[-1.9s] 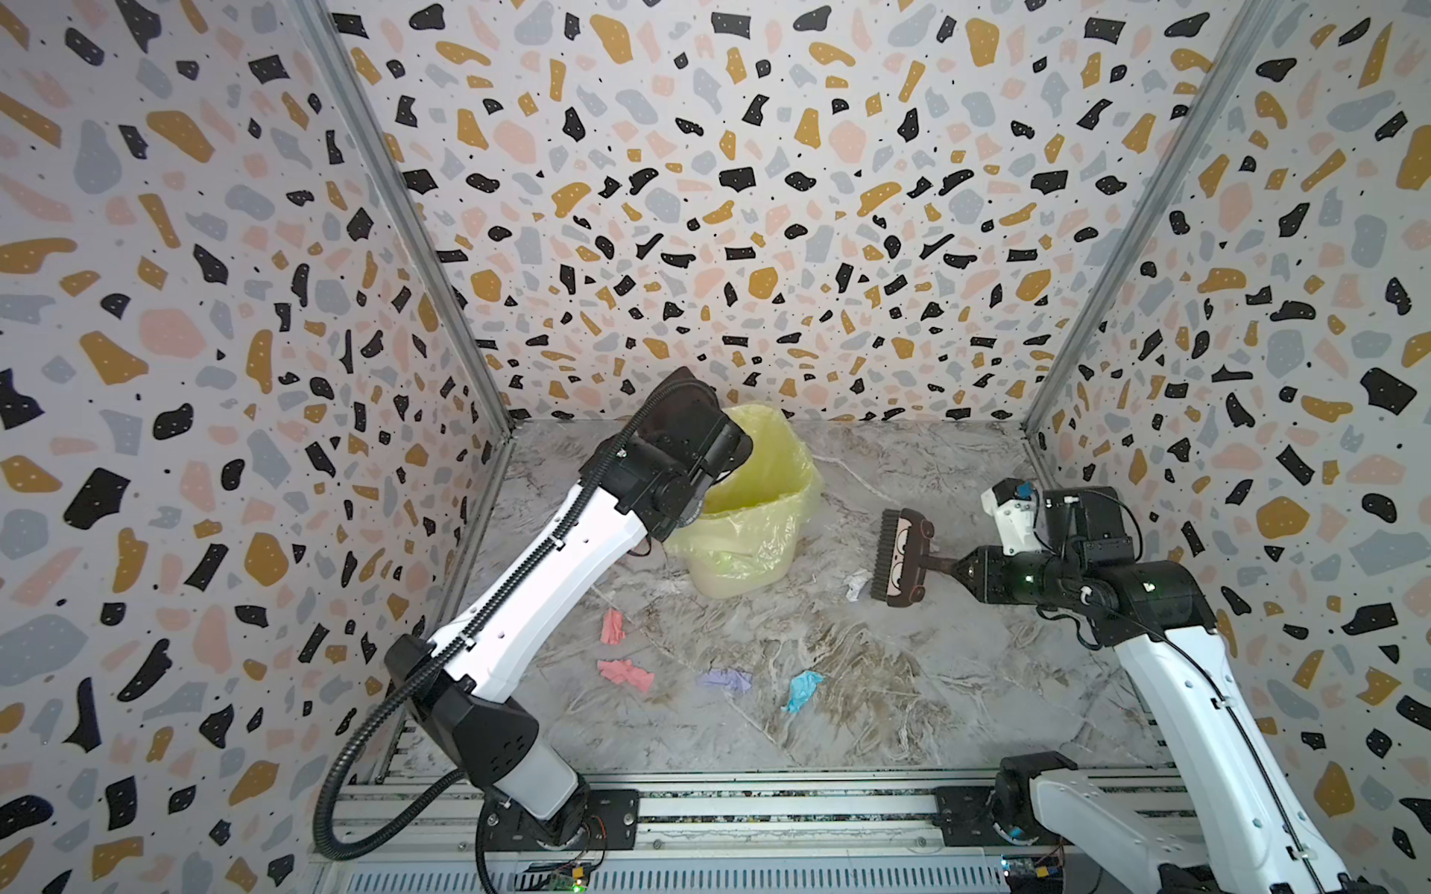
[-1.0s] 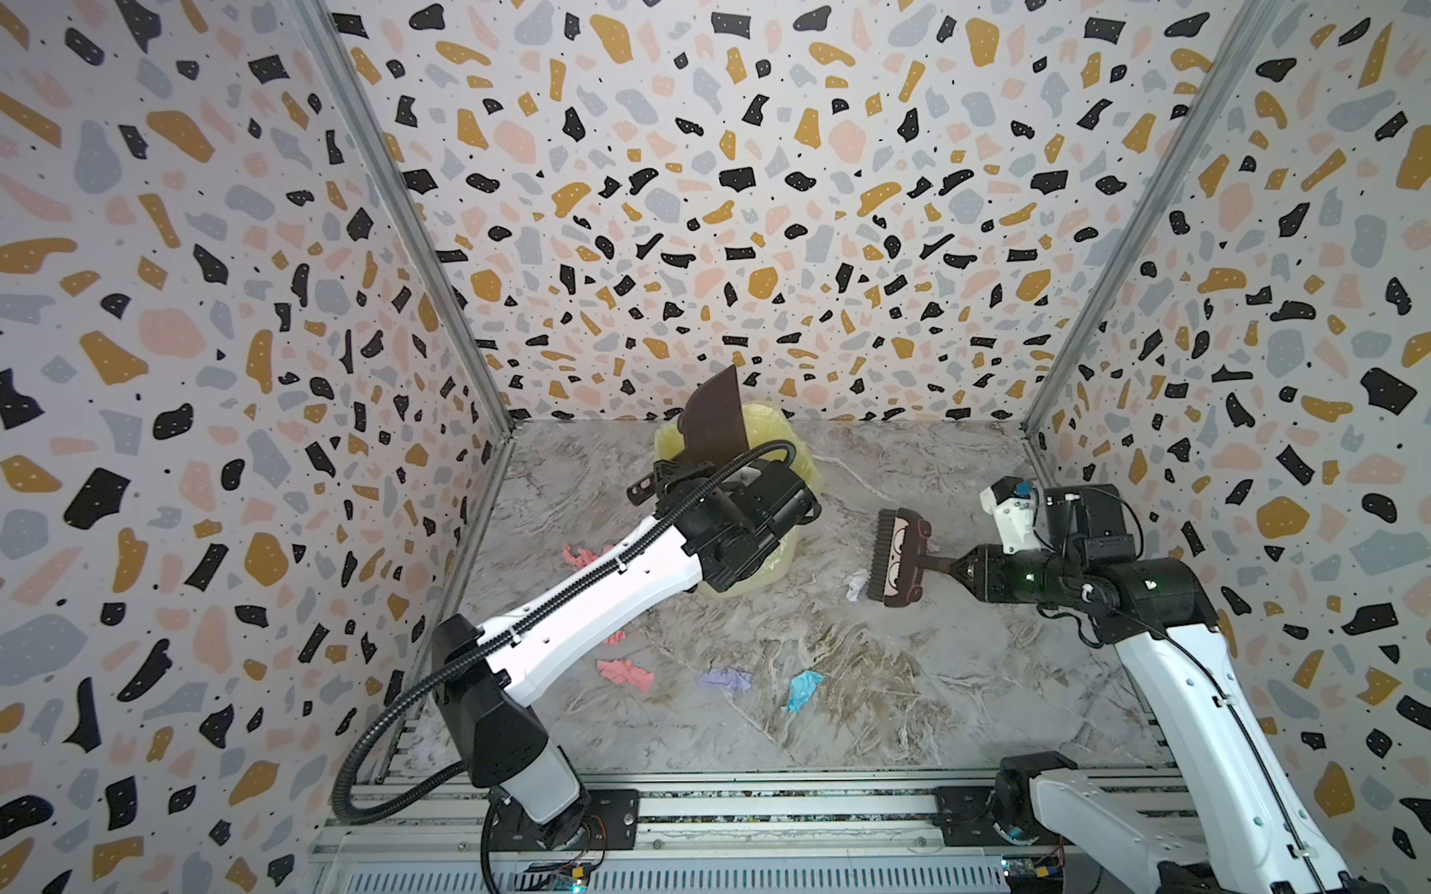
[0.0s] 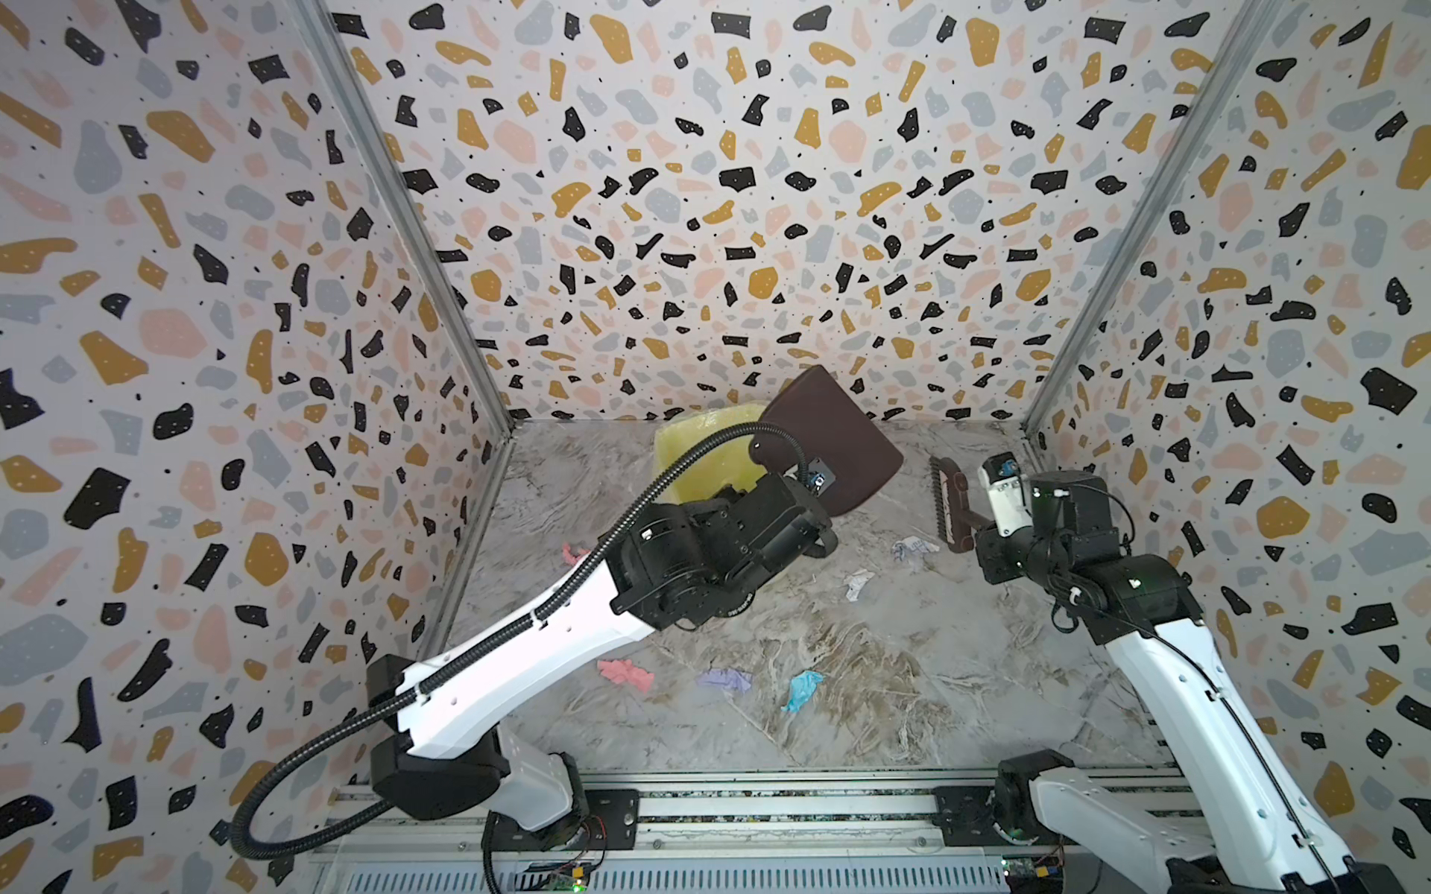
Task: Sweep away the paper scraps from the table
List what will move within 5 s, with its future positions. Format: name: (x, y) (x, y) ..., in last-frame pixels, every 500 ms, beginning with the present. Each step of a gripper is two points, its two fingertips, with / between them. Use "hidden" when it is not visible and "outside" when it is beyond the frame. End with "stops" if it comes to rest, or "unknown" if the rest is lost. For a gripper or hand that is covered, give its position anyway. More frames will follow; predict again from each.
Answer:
brown dustpan: (818, 447) (825, 554) (812, 619) (804, 641) (805, 655) (818, 672) (834, 676) (849, 681) (859, 683) stops
brown hand brush: (961, 512) (957, 519) (948, 539) (950, 571) (964, 617) (976, 625) (967, 611) (949, 608) (923, 614) (906, 612) (904, 610)
pale lavender paper scrap: (915, 548) (915, 548) (915, 548) (916, 561) (923, 617) (921, 630) (921, 630) (920, 632) (912, 645) (904, 662) (901, 666)
robot's left gripper: (745, 508)/(759, 522) (754, 605)/(767, 619) (740, 667)/(752, 680) (733, 688)/(744, 702) (733, 696)/(745, 709) (749, 708)/(759, 723) (770, 703)/(779, 718) (792, 697)/(801, 712) (799, 696)/(807, 711) stops
robot's right gripper: (977, 532)/(990, 529) (962, 521)/(971, 512) (950, 528)/(955, 517) (935, 564)/(937, 552) (959, 618)/(961, 605) (986, 616)/(990, 603) (978, 611)/(983, 600) (961, 612)/(967, 601) (946, 617)/(951, 606) (924, 616)/(929, 605) (953, 607)/(959, 596)

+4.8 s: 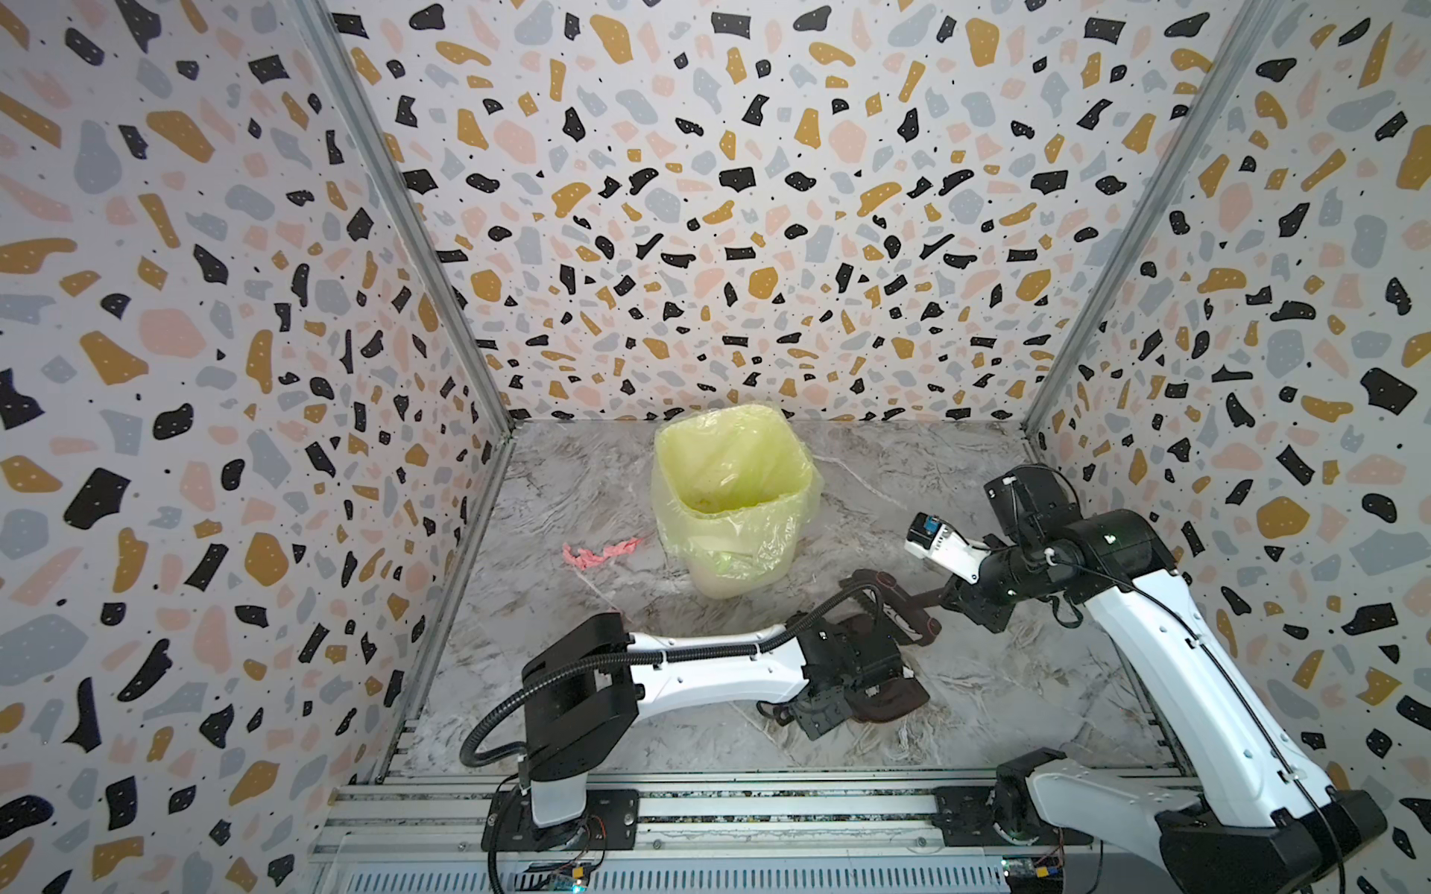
brown dustpan: (865, 682) (864, 679) (862, 670) (864, 649) (881, 608) (881, 545) (760, 467) (671, 441) (653, 426) (678, 433) (686, 429)
brown hand brush: (906, 606) (901, 615) (902, 608) (942, 549) (970, 517) (968, 512) (949, 521) (958, 541) stops
pale lavender paper scrap: (901, 666) hidden (881, 677) (884, 658) (896, 616) (890, 554) (780, 472) (697, 440) hidden hidden hidden
robot's left gripper: (805, 695)/(814, 710) (804, 694)/(813, 709) (799, 690)/(808, 704) (799, 679)/(809, 694) (809, 650)/(820, 666) (793, 602)/(807, 617) (708, 536)/(724, 546) (617, 509)/(635, 516) (609, 492)/(624, 502) (634, 480)/(642, 494) (644, 461)/(645, 477)
robot's right gripper: (939, 604)/(945, 594) (942, 625)/(948, 615) (930, 612)/(935, 602) (978, 558)/(988, 550) (998, 535)/(1010, 531) (994, 529)/(1006, 528) (979, 534)/(991, 533) (983, 556)/(994, 556) stops

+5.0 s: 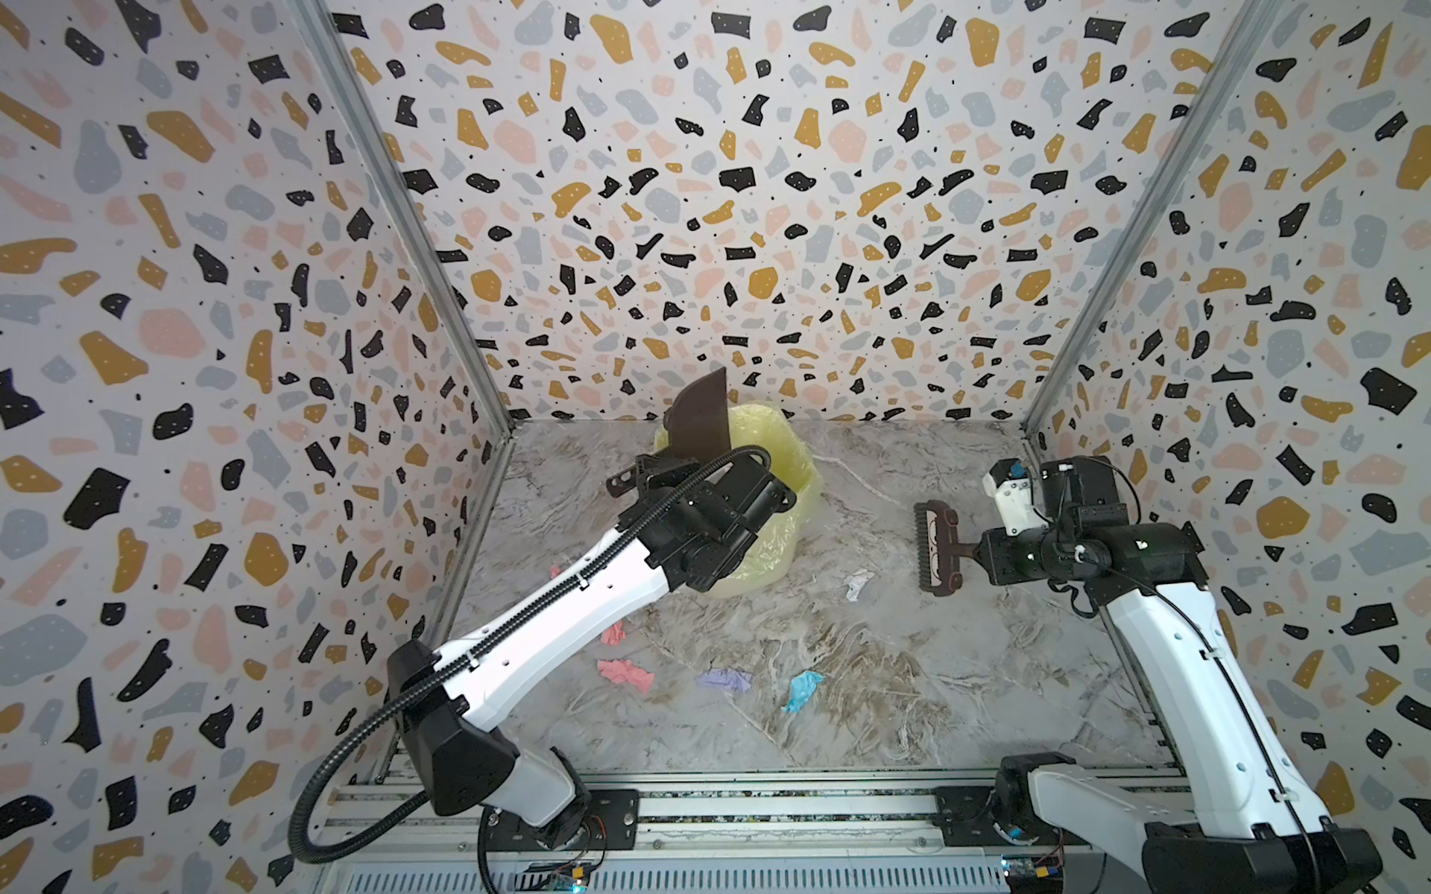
brown dustpan: (686, 429) (716, 384) (792, 417) (811, 509) (819, 579) (830, 633) (841, 659) (850, 655) (861, 631) stops
brown hand brush: (950, 548) (941, 551) (898, 532) (864, 558) (904, 567) (951, 564) (952, 543) (952, 555) (942, 569) (921, 571) (891, 567)
white paper scrap: (856, 586) (856, 586) (856, 586) (856, 586) (884, 598) (913, 609) (914, 604) (915, 603) (915, 603) (911, 611) (907, 618)
robot's left gripper: (644, 461)/(645, 477) (654, 439)/(659, 454) (718, 469)/(730, 483) (740, 564)/(752, 578) (746, 630)/(757, 646) (760, 670)/(770, 685) (776, 689)/(784, 705) (788, 680)/(797, 694) (805, 652)/(815, 665) stops
robot's right gripper: (973, 554)/(985, 552) (964, 556)/(976, 555) (940, 535)/(950, 539) (883, 564)/(890, 571) (938, 589)/(946, 597) (996, 545)/(1006, 553) (951, 545)/(964, 542) (951, 555)/(962, 548) (937, 568)/(947, 560) (933, 574)/(943, 566) (888, 565)/(897, 558)

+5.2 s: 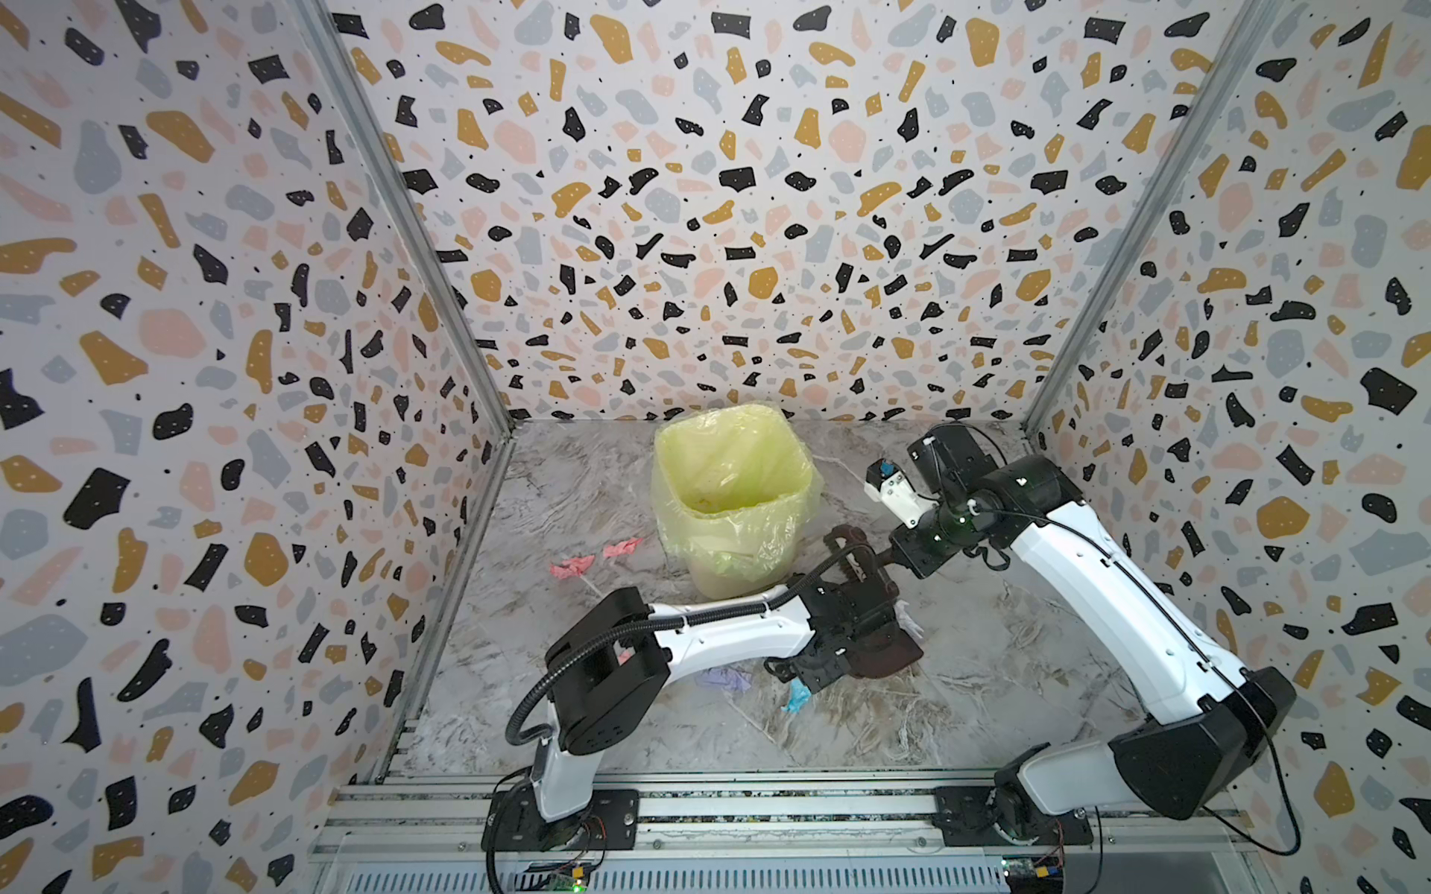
brown dustpan: (863, 635) (863, 635) (863, 635) (863, 633) (863, 604) (863, 575) (844, 539) (750, 481) (669, 453) (662, 438) (672, 417)
brown hand brush: (874, 563) (955, 586) (888, 581) (890, 561) (907, 544) (925, 527) (938, 514) (934, 514) (929, 514) (923, 517) (918, 520)
white paper scrap: (906, 619) (912, 619) (886, 630) hidden hidden hidden (848, 521) (752, 463) (673, 438) hidden hidden
robot's left gripper: (805, 654)/(813, 667) (805, 655)/(814, 668) (805, 655)/(814, 668) (807, 653)/(815, 666) (812, 632)/(821, 645) (817, 618)/(828, 632) (776, 590)/(789, 604) (687, 538)/(703, 548) (611, 520)/(628, 528) (608, 500)/(622, 510) (625, 476)/(637, 489)
robot's right gripper: (895, 557)/(904, 551) (954, 584)/(964, 578) (903, 574)/(912, 567) (910, 556)/(919, 549) (954, 533)/(965, 527) (979, 519)/(990, 518) (971, 521)/(981, 521) (969, 521)/(980, 520) (966, 521)/(976, 520) (956, 522)/(966, 521) (951, 521)/(961, 520)

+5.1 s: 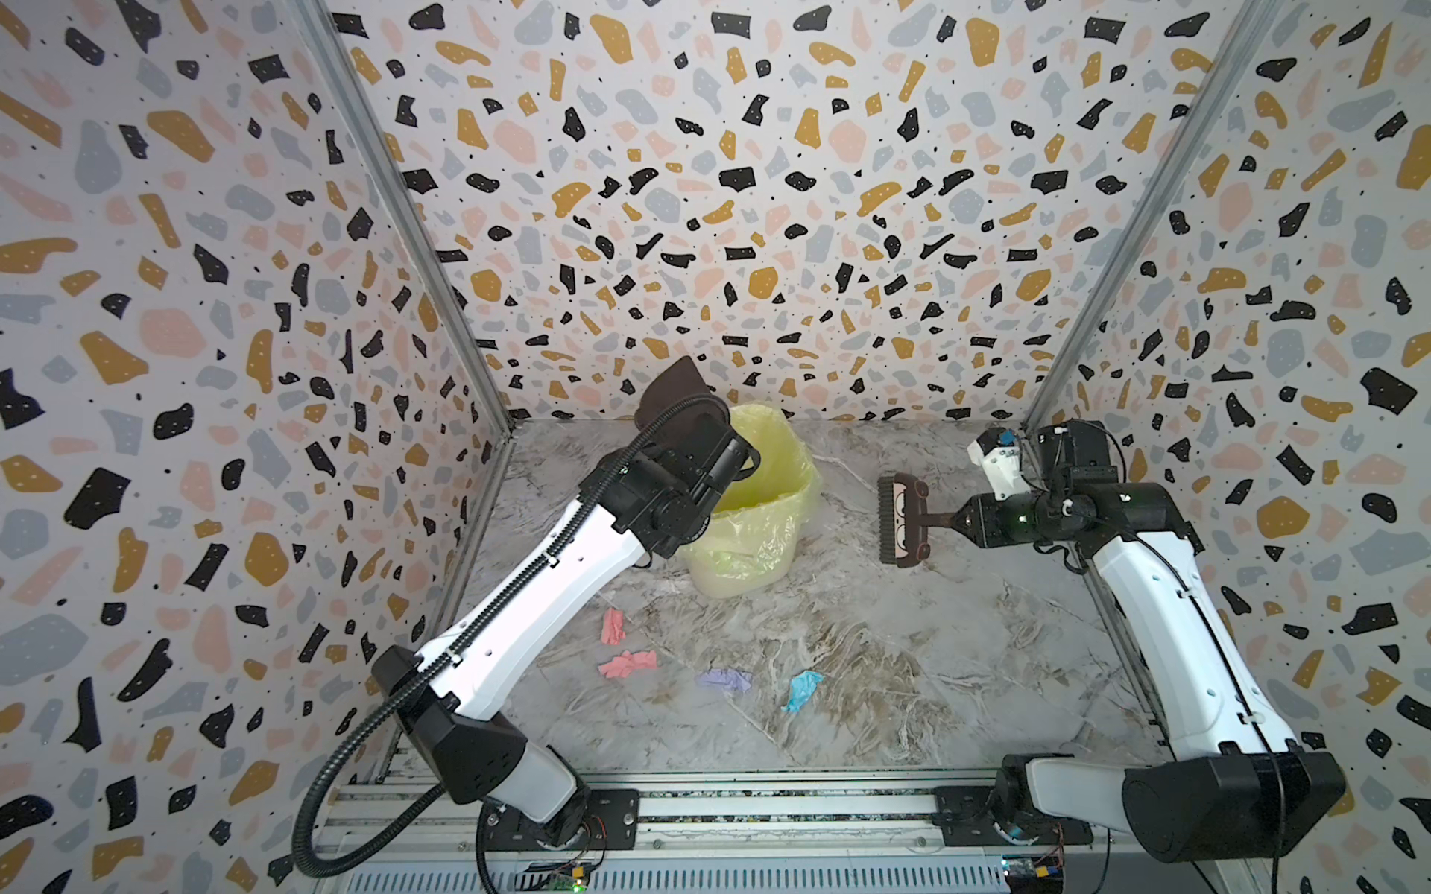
brown dustpan: (675, 411) (701, 446) (722, 432) (744, 418) (766, 466) (788, 527) (803, 622) (798, 699) stops
brown hand brush: (917, 521) (902, 532) (871, 568) (840, 603) (818, 648) (849, 657) (904, 598) (910, 595) (890, 601) (877, 618) (855, 639)
blue paper scrap: (801, 688) (801, 688) (801, 688) (801, 688) (801, 688) hidden (850, 657) (850, 655) (850, 655) (847, 660) (838, 681)
robot's left gripper: (630, 469)/(639, 483) (652, 475)/(652, 490) (662, 443)/(666, 457) (670, 476)/(684, 489) (691, 530)/(706, 544) (710, 581)/(724, 595) (730, 668)/(741, 683) (723, 734)/(733, 750) (729, 731)/(738, 746) stops
robot's right gripper: (949, 522)/(959, 521) (938, 526)/(948, 524) (933, 547)/(943, 546) (897, 598)/(904, 597) (864, 652)/(871, 651) (888, 655)/(899, 654) (945, 595)/(958, 594) (920, 597)/(932, 594) (903, 603)/(914, 598) (890, 623)/(901, 617) (867, 643)/(878, 636)

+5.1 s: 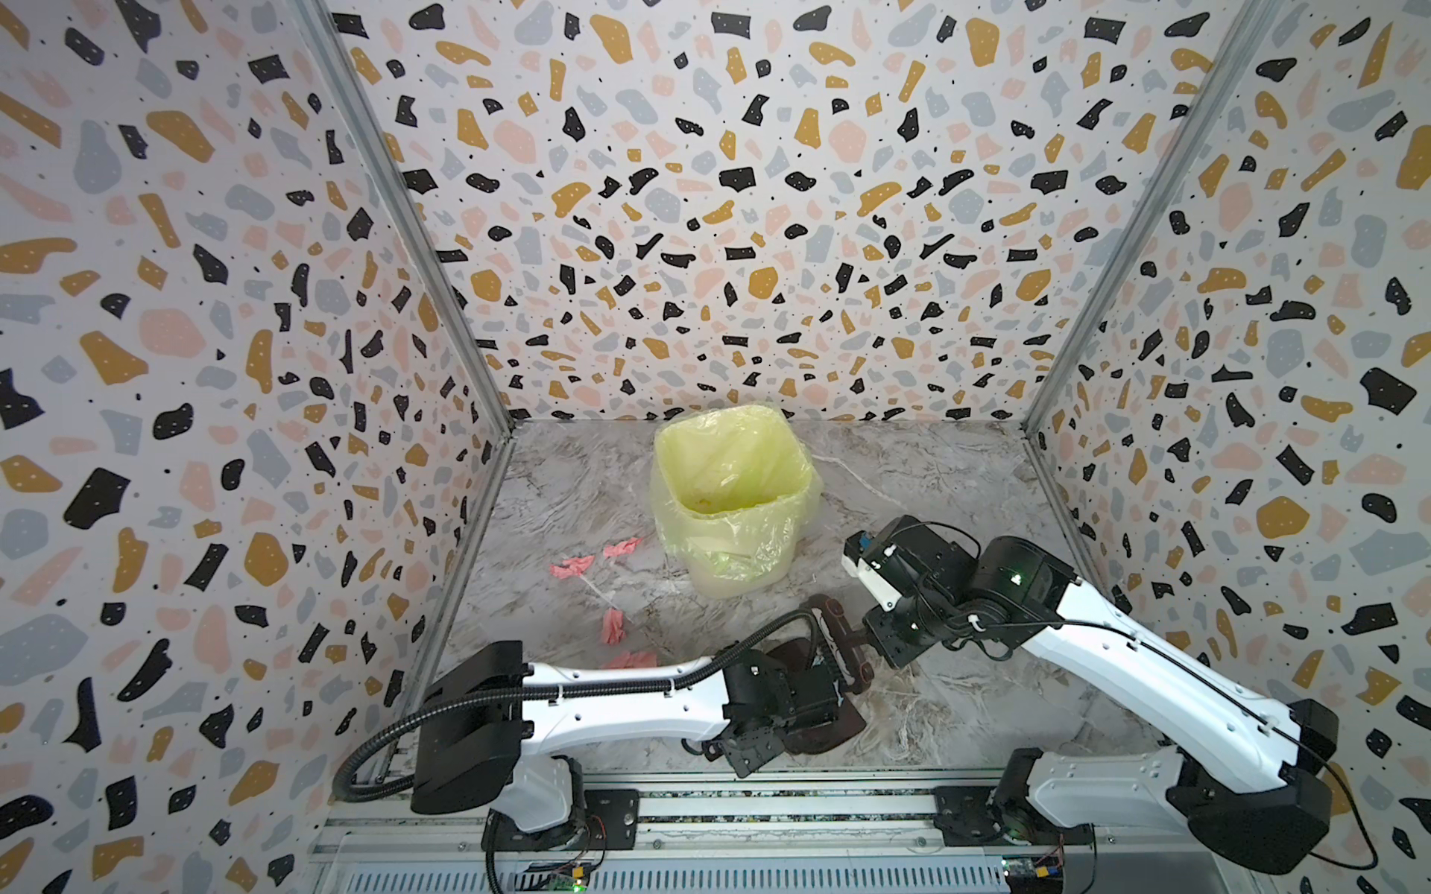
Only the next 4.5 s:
brown dustpan: (803, 702) (806, 702) (812, 686) (826, 653) (845, 615) (820, 552) (752, 483) (694, 455) (668, 443) (670, 430)
brown hand brush: (852, 641) (860, 631) (854, 618) (893, 573) (948, 530) (947, 534) (940, 537) (937, 538) (932, 537) (925, 539)
blue paper scrap: (836, 684) hidden (825, 670) (833, 648) (847, 606) (821, 546) (751, 480) (703, 457) (696, 462) hidden
robot's left gripper: (736, 726)/(744, 742) (741, 725)/(749, 741) (744, 719)/(753, 734) (751, 697)/(761, 712) (767, 657)/(778, 673) (753, 612)/(767, 627) (684, 547)/(700, 558) (622, 517)/(639, 525) (616, 505)/(632, 515) (620, 494)/(632, 506)
robot's right gripper: (871, 639)/(882, 632) (877, 639)/(888, 633) (867, 639)/(877, 633) (932, 566)/(945, 563) (979, 544)/(992, 544) (980, 547)/(992, 547) (977, 553)/(989, 553) (974, 550)/(986, 550) (970, 548)/(981, 548) (965, 543)/(976, 543)

